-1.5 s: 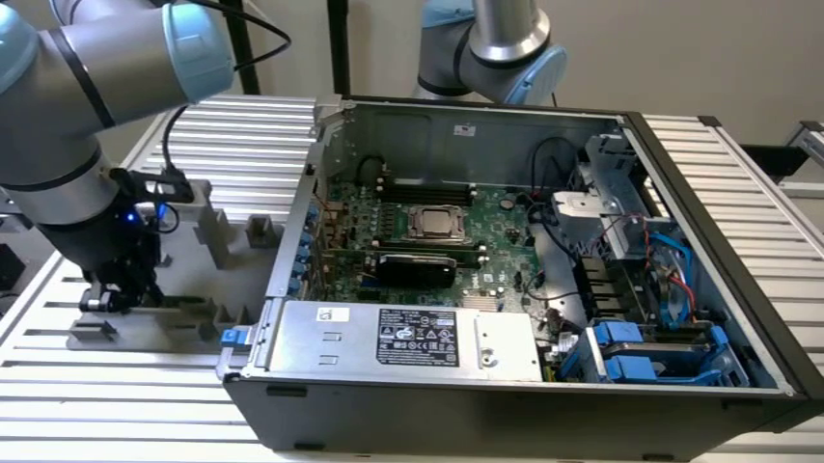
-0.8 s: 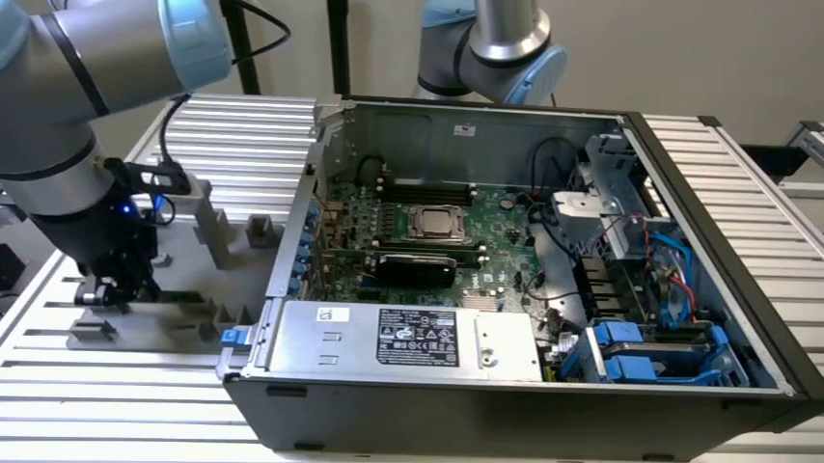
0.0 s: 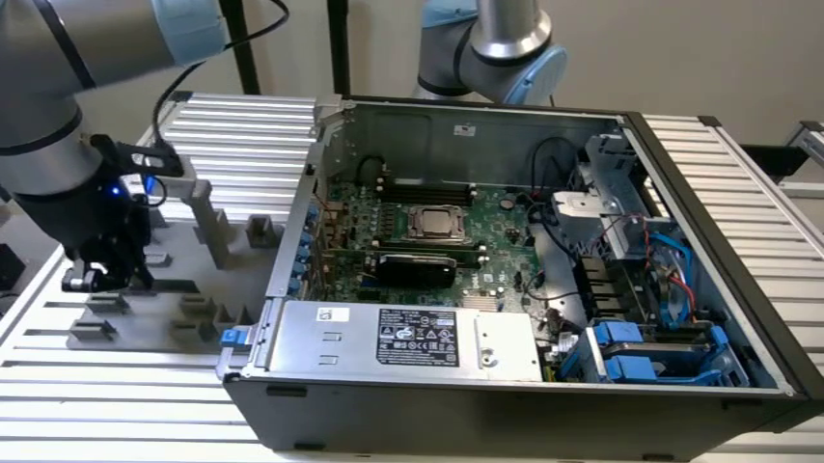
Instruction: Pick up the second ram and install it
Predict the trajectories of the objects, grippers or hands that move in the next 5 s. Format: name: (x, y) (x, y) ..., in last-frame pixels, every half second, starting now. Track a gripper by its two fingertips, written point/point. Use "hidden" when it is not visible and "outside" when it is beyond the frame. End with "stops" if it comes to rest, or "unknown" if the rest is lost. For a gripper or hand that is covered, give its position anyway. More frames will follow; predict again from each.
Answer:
green RAM stick: (135, 286) (131, 274) (126, 263) (123, 251) (124, 237) (126, 223) (132, 207) (147, 190) (165, 175) (188, 168) (215, 167)
gripper: (144, 285)/(144, 285) (137, 275)/(137, 275) (130, 264)/(130, 264) (125, 251)/(125, 251) (125, 237)/(125, 237) (129, 222)/(129, 222) (141, 206)/(141, 206) (156, 189)/(156, 189) (174, 173)/(174, 173) (197, 164)/(197, 164) (223, 162)/(223, 162)

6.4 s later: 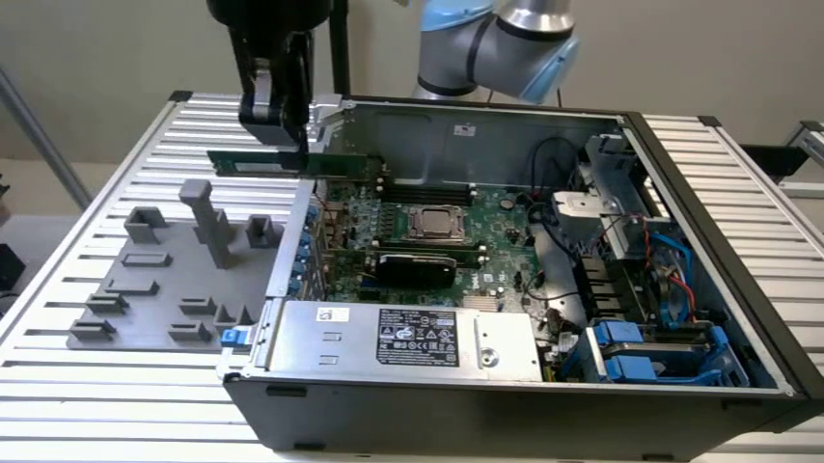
green RAM stick: (288, 165) (315, 169) (341, 173) (368, 177) (394, 180) (414, 180) (426, 178) (434, 175) stops
gripper: (299, 166)/(299, 166) (326, 170)/(326, 170) (353, 175)/(353, 175) (379, 179)/(379, 179) (403, 181)/(403, 181) (424, 181)/(424, 181) (435, 179)/(435, 179) (442, 175)/(442, 175) (443, 171)/(443, 171) stops

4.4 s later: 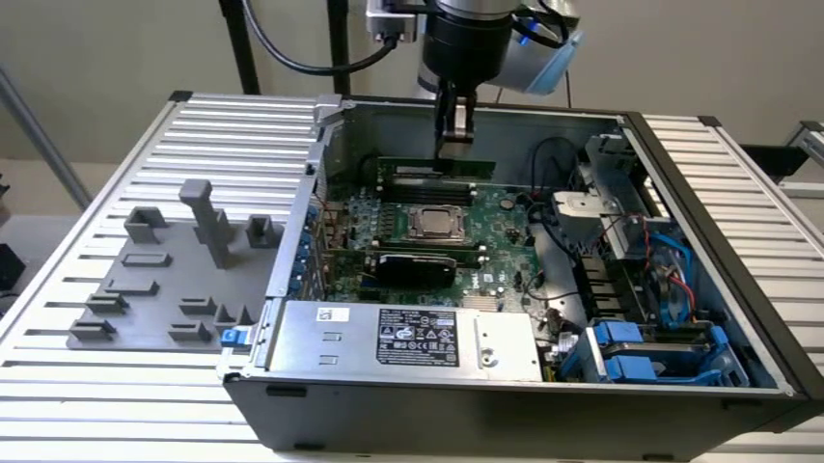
green RAM stick: (436, 168) (436, 171) (436, 174) (435, 176) (435, 177) (435, 177) (435, 177) (434, 183) (433, 189) (433, 196) (433, 205)
gripper: (442, 168)/(442, 168) (441, 168)/(441, 168) (440, 173)/(440, 173) (440, 177)/(440, 177) (440, 177)/(440, 177) (440, 177)/(440, 177) (440, 177)/(440, 177) (439, 183)/(439, 183) (438, 189)/(438, 189) (438, 196)/(438, 196) (437, 206)/(437, 206)

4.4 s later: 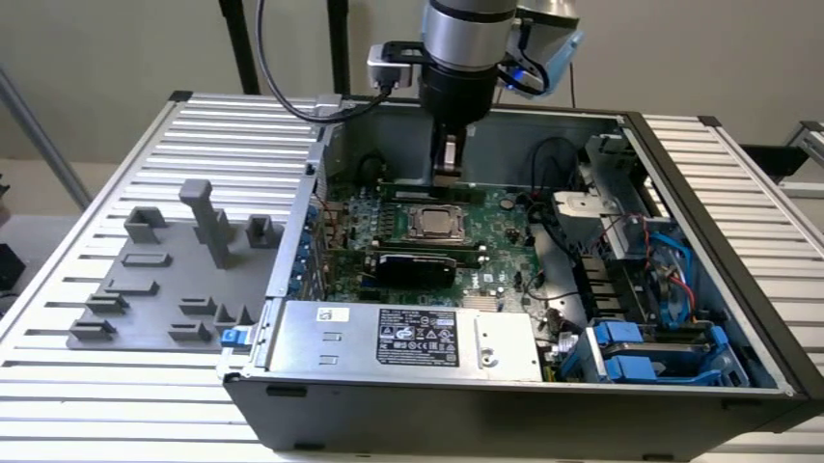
green RAM stick: (433, 194) (433, 203) (433, 212) (433, 220) (433, 225) (432, 230) (431, 235) stops
gripper: (438, 195)/(438, 195) (437, 204)/(437, 204) (437, 214)/(437, 214) (437, 221)/(437, 221) (438, 226)/(438, 226) (438, 230)/(438, 230) (437, 234)/(437, 234) stops

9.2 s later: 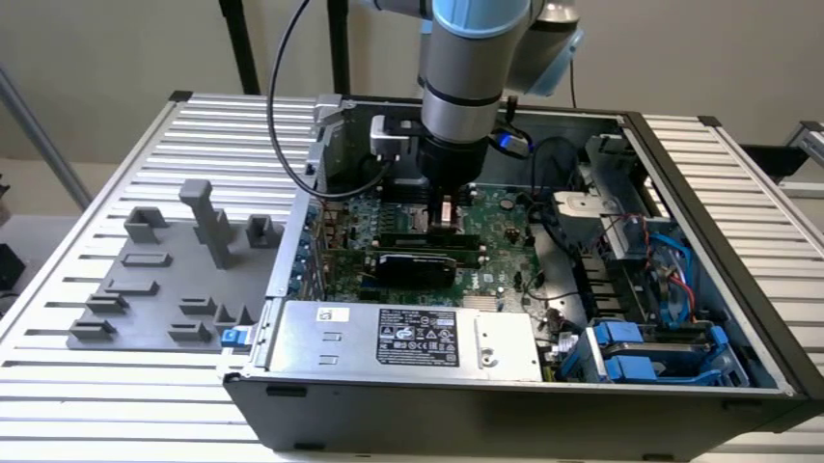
gripper: (434, 241)/(434, 241) (434, 241)/(434, 241) (434, 241)/(434, 241) (434, 241)/(434, 241) (435, 212)/(437, 260) (435, 209)/(436, 257) (435, 201)/(436, 249) (434, 229)/(434, 229) stops

